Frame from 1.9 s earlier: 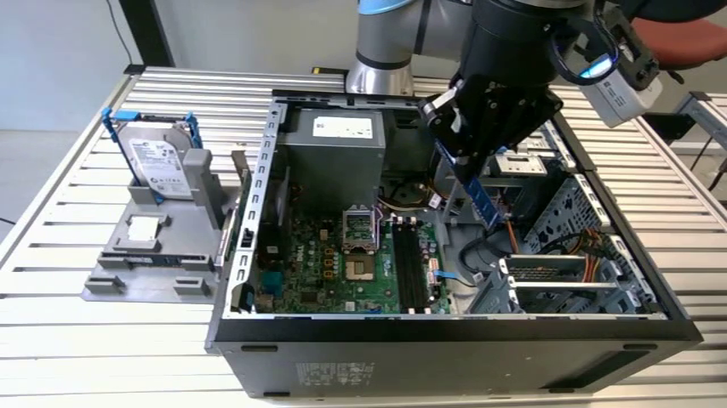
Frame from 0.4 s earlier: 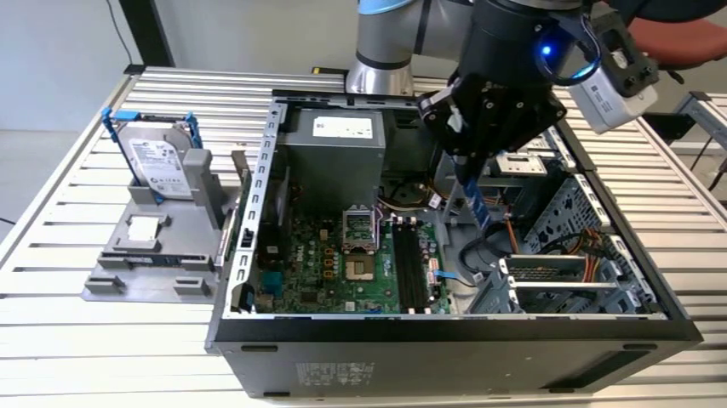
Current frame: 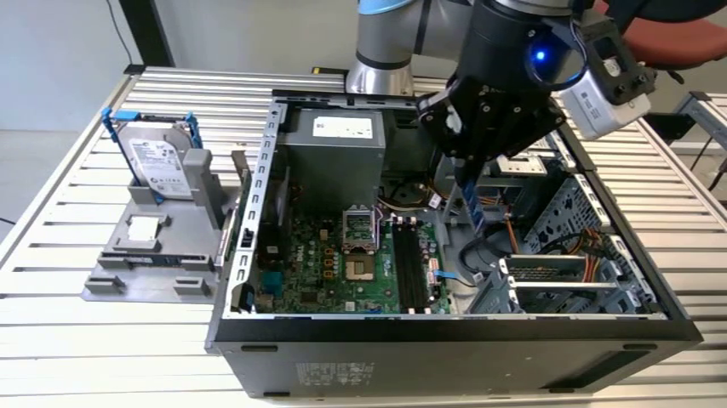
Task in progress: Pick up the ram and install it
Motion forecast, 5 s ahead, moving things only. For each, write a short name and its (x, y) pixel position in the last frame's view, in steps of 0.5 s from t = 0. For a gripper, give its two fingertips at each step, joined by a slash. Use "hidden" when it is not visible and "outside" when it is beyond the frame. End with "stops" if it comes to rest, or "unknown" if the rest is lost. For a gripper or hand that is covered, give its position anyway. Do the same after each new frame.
blue RAM stick: (465, 182) (461, 188) (459, 192) (457, 196) (455, 200) (452, 204) (451, 207) (450, 208) (450, 209) stops
gripper: (465, 179)/(465, 179) (463, 183)/(463, 183) (460, 187)/(460, 187) (457, 192)/(457, 192) (455, 195)/(455, 195) (452, 199)/(452, 199) (451, 201)/(451, 201) (451, 201)/(451, 201) (451, 202)/(451, 202) (450, 203)/(450, 203) (448, 208)/(448, 208)

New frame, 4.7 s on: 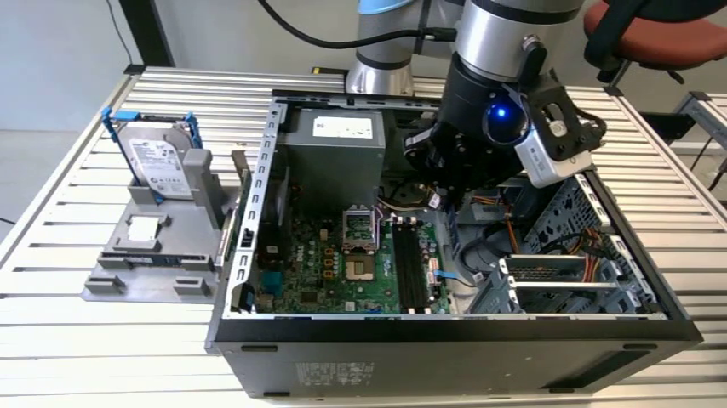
blue RAM stick: (449, 211) (445, 215) (442, 219) (439, 223) (436, 228) (434, 231) (432, 235) (431, 239) (430, 243) (429, 248) (428, 251)
gripper: (450, 205)/(450, 205) (446, 210)/(446, 210) (442, 214)/(442, 214) (439, 218)/(439, 218) (436, 222)/(436, 222) (434, 226)/(434, 226) (432, 230)/(432, 230) (432, 234)/(432, 234) (431, 239)/(431, 239) (430, 243)/(430, 243) (430, 251)/(430, 251)

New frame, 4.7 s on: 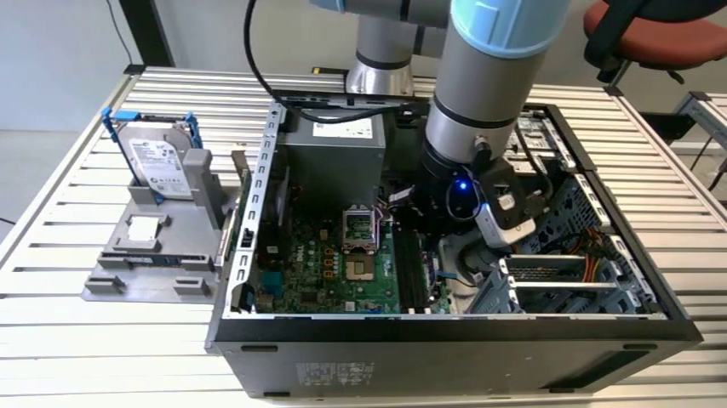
gripper: (430, 245)/(430, 245) (429, 253)/(429, 253) (427, 256)/(427, 256) stops

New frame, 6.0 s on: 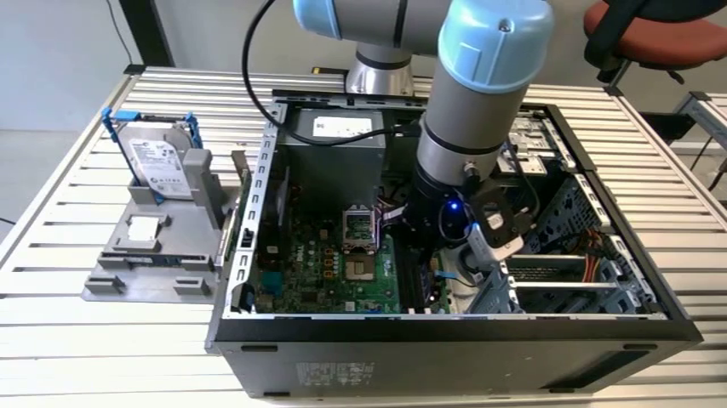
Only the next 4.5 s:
gripper: (423, 259)/(423, 259) (423, 261)/(423, 261) (456, 256)/(393, 256) (458, 251)/(395, 250) (463, 241)/(397, 240) (456, 240)/(404, 239) (429, 244)/(429, 244) stops

